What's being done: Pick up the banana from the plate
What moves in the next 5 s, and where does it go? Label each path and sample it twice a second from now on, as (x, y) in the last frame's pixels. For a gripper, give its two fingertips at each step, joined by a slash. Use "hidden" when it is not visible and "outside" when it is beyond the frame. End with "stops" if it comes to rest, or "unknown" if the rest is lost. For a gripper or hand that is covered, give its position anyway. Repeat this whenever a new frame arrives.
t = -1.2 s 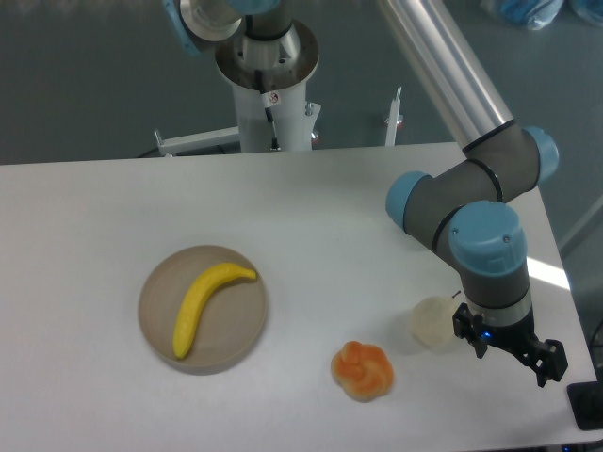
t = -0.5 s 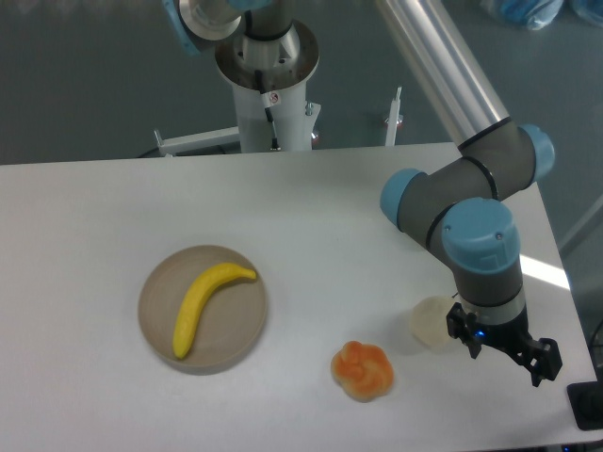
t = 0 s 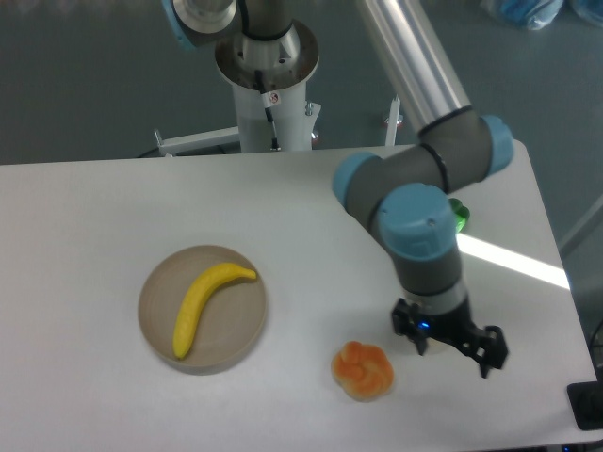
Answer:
yellow banana: (201, 299) (201, 299) (201, 299) (201, 299) (201, 299) (201, 299) (201, 299) (208, 297) (221, 295) (255, 288) (326, 272)
gripper: (492, 376)/(433, 355) (380, 333)/(326, 317) (279, 312)/(228, 297) (230, 305)/(184, 284) (217, 300)/(172, 281) (216, 305)/(173, 286) (213, 306)/(174, 288) (201, 302)/(186, 295) (201, 302)/(186, 295) (263, 297)/(246, 290) (332, 275)/(315, 267)

